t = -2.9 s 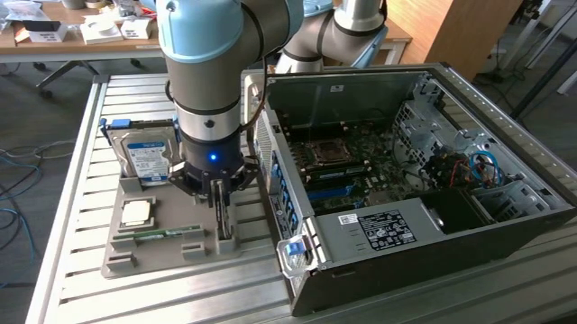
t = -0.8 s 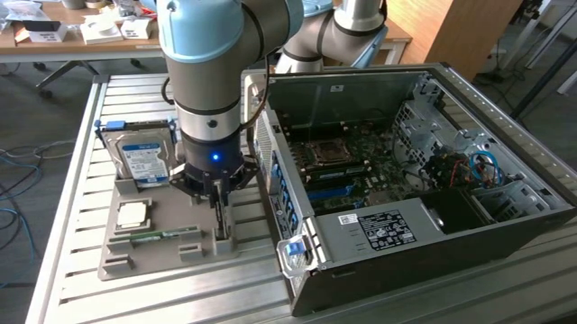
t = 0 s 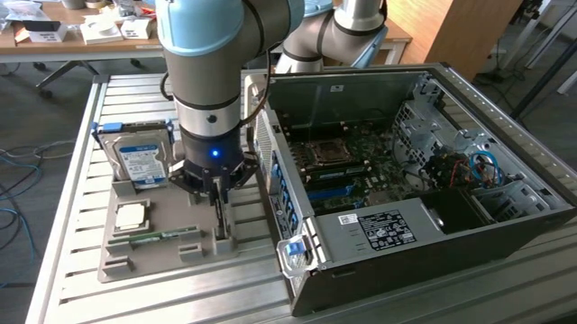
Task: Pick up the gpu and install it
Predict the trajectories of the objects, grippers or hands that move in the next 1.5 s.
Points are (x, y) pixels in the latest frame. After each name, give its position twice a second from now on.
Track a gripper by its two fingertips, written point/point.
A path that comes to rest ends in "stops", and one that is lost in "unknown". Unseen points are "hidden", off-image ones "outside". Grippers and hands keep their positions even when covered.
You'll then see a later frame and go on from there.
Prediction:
graphics card: (220, 209) (219, 202) (218, 195) (217, 186)
gripper: (225, 200)/(215, 202) (224, 196)/(214, 197) (224, 189)/(213, 191) (223, 182)/(212, 183)

